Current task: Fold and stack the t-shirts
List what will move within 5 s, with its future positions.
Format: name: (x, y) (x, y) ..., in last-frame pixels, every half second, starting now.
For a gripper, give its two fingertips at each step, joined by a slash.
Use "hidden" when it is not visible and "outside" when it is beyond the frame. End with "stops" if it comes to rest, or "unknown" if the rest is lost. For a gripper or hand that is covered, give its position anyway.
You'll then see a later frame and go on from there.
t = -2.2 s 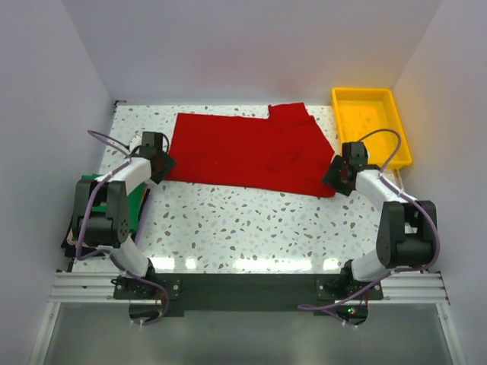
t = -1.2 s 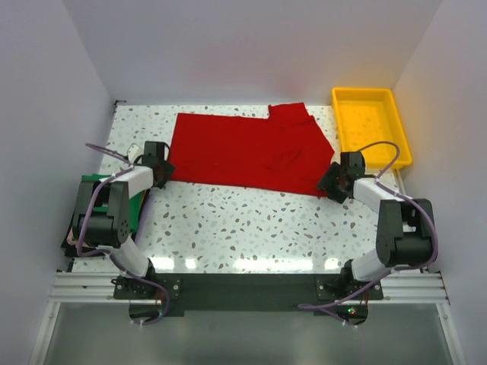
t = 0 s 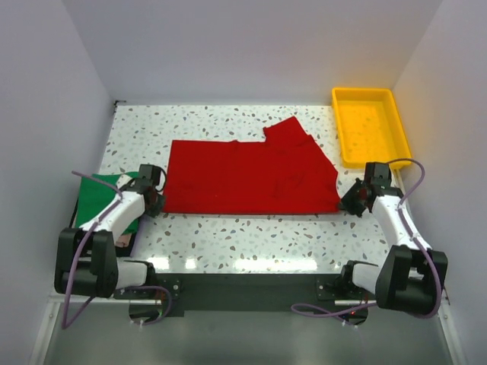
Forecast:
red t-shirt: (254, 173) (253, 184) (253, 184) (253, 184) (253, 184) (253, 184) (253, 184) (254, 183) (255, 176) stops
robot's left gripper: (158, 209)/(158, 209) (152, 215)/(159, 203) (160, 146)/(169, 138) (170, 140)/(178, 136) (171, 148)/(176, 146) (173, 147)/(173, 146) (173, 147)/(173, 147) (175, 145)/(175, 145) (174, 142)/(175, 141) (175, 137)/(176, 137) (172, 138)/(172, 138)
robot's right gripper: (338, 207)/(338, 207) (332, 211)/(344, 221) (323, 153)/(339, 162) (308, 123)/(321, 127) (297, 119)/(310, 122) (291, 129)/(304, 130) (286, 129)/(296, 129) (293, 129)/(293, 129) (302, 114)/(302, 114) (308, 116)/(308, 116) (316, 126)/(316, 126)

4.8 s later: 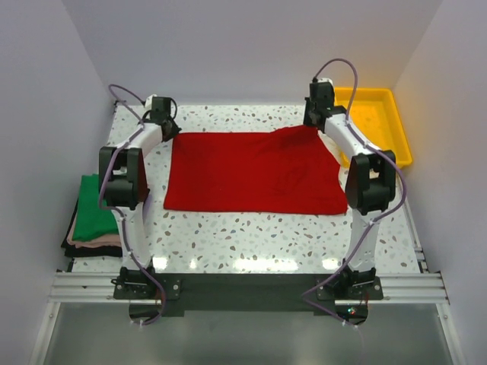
red t-shirt: (256, 172) (256, 176) (256, 183) stops
robot's left gripper: (174, 134)/(174, 134) (170, 142)/(170, 142) (169, 156)/(169, 155) (170, 165)/(170, 165) (160, 170)/(170, 160) (178, 163)/(186, 157) (178, 173)/(186, 168) (176, 178)/(183, 174) (176, 183)/(182, 180) stops
robot's right gripper: (311, 121)/(311, 121) (319, 139)/(319, 139) (322, 159)/(322, 159) (323, 171)/(323, 171) (317, 171)/(327, 174) (302, 165)/(315, 168) (290, 165)/(302, 167) (292, 172)/(294, 172) (292, 172)/(296, 173) (287, 167)/(299, 169) (292, 176)/(293, 177)

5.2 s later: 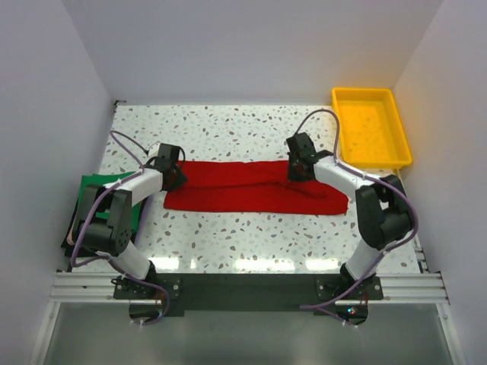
robot's left gripper: (177, 185)/(182, 181) (177, 185)/(182, 181) (177, 182)/(183, 178) (179, 182)/(184, 178) (179, 182)/(184, 178) (179, 174)/(185, 170) (180, 172)/(186, 168) (193, 180)/(201, 176) (202, 194)/(208, 192) (220, 214)/(226, 213) (260, 222)/(269, 220)
robot's right gripper: (292, 179)/(293, 179) (288, 191)/(295, 192) (300, 169)/(311, 172) (304, 185)/(309, 186) (301, 197)/(306, 198) (302, 187)/(306, 188) (299, 204)/(303, 205) (301, 177)/(311, 180) (300, 176)/(309, 179) (285, 148)/(294, 148) (246, 141)/(262, 135)

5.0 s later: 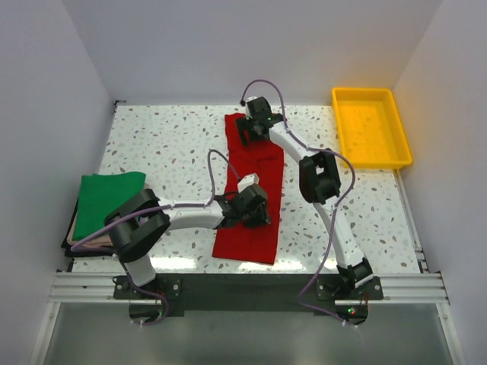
robot's left gripper: (261, 221)/(270, 220) (241, 194)/(251, 191) (208, 169)/(219, 164) (215, 135)/(224, 131) (224, 130)/(230, 129) (224, 126)/(228, 125) (216, 120)/(230, 116) (201, 122)/(212, 115) (197, 205)/(208, 201) (204, 240)/(215, 238) (210, 254)/(221, 253)
robot's right gripper: (245, 142)/(262, 135) (251, 125)/(272, 120) (262, 161)/(281, 160) (238, 199)/(255, 194) (228, 230)/(240, 224) (231, 237)/(240, 230) (234, 228)/(251, 219) (274, 210)/(289, 210) (284, 252)/(294, 253) (281, 260)/(291, 261) (280, 262)/(289, 263)

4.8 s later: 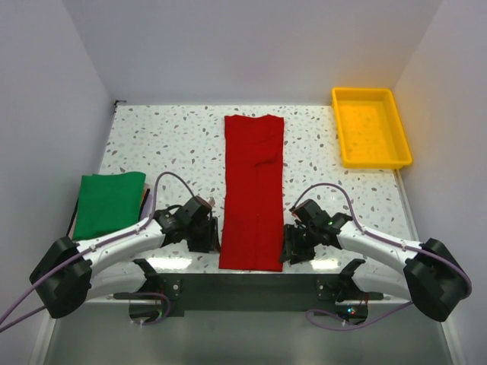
red t-shirt: (253, 193) (253, 193) (253, 193) (253, 193) (253, 193) (254, 191) (255, 184) (255, 176) (254, 168) (254, 162) (254, 162)
robot's left gripper: (209, 251)/(220, 250) (209, 260)/(220, 260) (215, 263)/(225, 262) (219, 265)/(222, 265) (220, 265)/(222, 265) (221, 264)/(221, 264) (236, 224)/(236, 224) (234, 189)/(234, 189) (236, 172)/(237, 172) (230, 164)/(231, 164) (222, 160)/(233, 155)
robot's right gripper: (279, 262)/(289, 263) (278, 266)/(286, 267) (278, 270)/(283, 270) (277, 268)/(284, 269) (274, 264)/(282, 266) (280, 265)/(280, 265) (274, 234)/(274, 234) (273, 192)/(273, 192) (276, 176)/(276, 176) (275, 168)/(275, 168) (279, 158)/(287, 165)

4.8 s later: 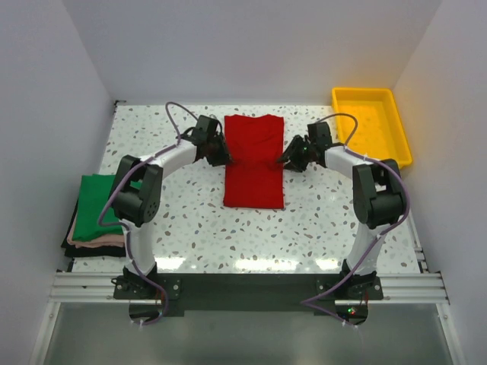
red t-shirt: (254, 162) (254, 162) (255, 161) (255, 160) (255, 169) (255, 185) (255, 190) stops
robot's left gripper: (227, 162)/(233, 160) (228, 154)/(231, 153) (235, 163)/(235, 163) (233, 161)/(233, 161) (231, 170)/(231, 170) (231, 196)/(231, 196) (224, 183)/(225, 183) (208, 171)/(209, 171) (206, 178)/(207, 178) stops
robot's right gripper: (277, 162)/(284, 167) (268, 159)/(272, 161) (268, 163)/(270, 164) (274, 159)/(276, 161) (276, 169)/(278, 170) (282, 194)/(285, 195) (254, 137)/(260, 137) (240, 156)/(246, 155) (236, 150)/(244, 148) (235, 152)/(240, 151) (240, 153)/(242, 152)

